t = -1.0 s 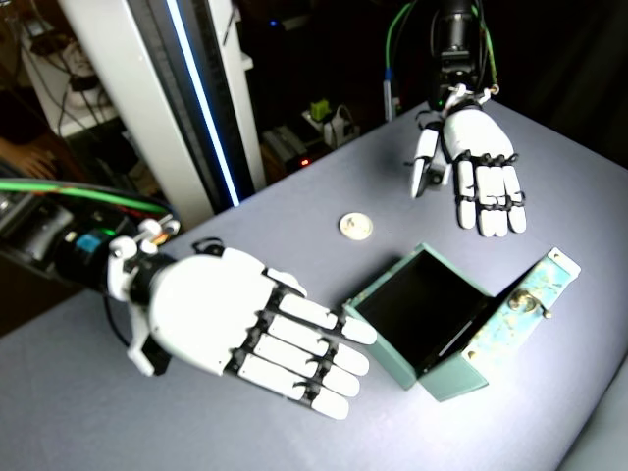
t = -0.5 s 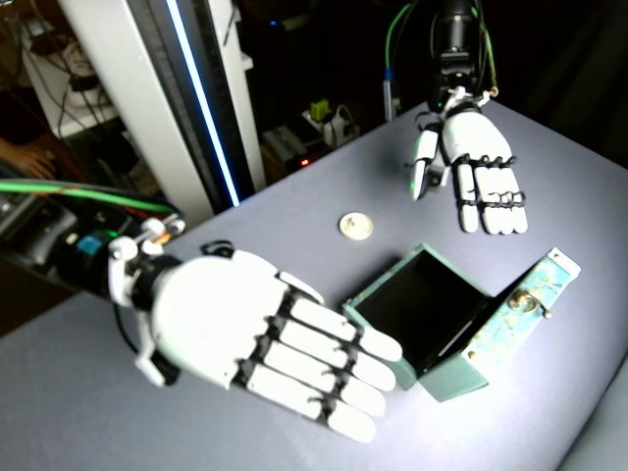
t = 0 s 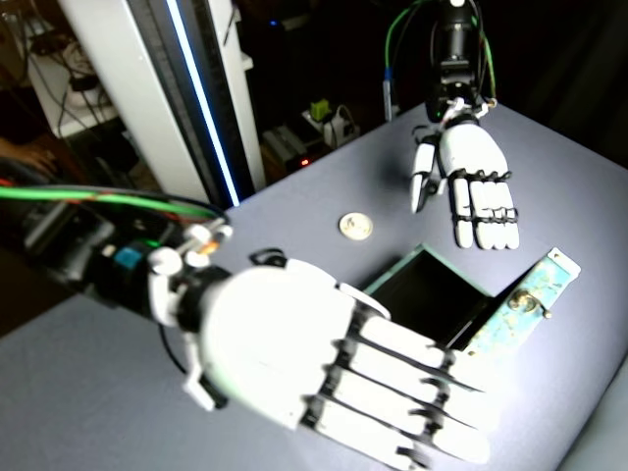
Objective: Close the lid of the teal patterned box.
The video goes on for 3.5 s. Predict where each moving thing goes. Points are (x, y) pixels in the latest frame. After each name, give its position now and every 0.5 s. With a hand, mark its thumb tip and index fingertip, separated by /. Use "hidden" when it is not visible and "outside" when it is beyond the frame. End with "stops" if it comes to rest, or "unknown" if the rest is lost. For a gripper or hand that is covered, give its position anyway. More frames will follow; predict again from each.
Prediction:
teal patterned box lid: (501, 325) (501, 325) (499, 323) (487, 314) (467, 302) (454, 299) (444, 298) (436, 299)
left robot hand: (388, 317)/(489, 379) (435, 316)/(557, 395) (445, 306)/(547, 377) (430, 295)/(506, 346) (403, 268)/(475, 302) (376, 255)/(442, 297) (345, 241)/(412, 289) (320, 234)/(385, 282)
right robot hand: (415, 211)/(464, 246) (405, 219)/(452, 258) (404, 220)/(452, 260) (406, 219)/(453, 259) (405, 217)/(452, 257) (400, 214)/(447, 252) (393, 201)/(435, 237) (394, 182)/(439, 214)

